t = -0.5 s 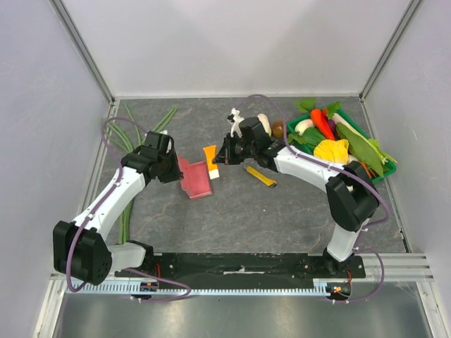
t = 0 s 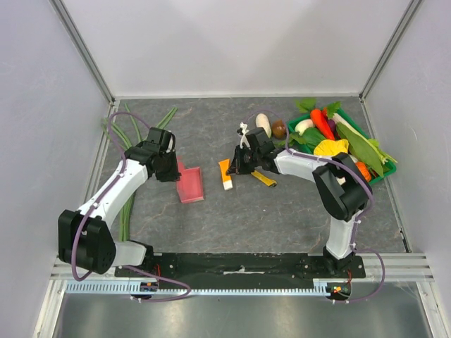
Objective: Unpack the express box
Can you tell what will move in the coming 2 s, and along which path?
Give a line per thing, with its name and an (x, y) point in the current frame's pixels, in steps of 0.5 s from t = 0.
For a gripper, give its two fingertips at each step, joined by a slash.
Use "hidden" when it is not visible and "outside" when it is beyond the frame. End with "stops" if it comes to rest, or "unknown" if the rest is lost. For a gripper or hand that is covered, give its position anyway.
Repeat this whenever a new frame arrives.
robot's left gripper: (177, 179)/(179, 179) (173, 174)/(183, 172) (165, 166)/(186, 164) (126, 168)/(151, 169) (125, 189)/(150, 188)
robot's right gripper: (228, 173)/(228, 173) (226, 177)/(234, 178) (238, 159)/(258, 158) (294, 146)/(319, 146) (319, 158)/(346, 158)

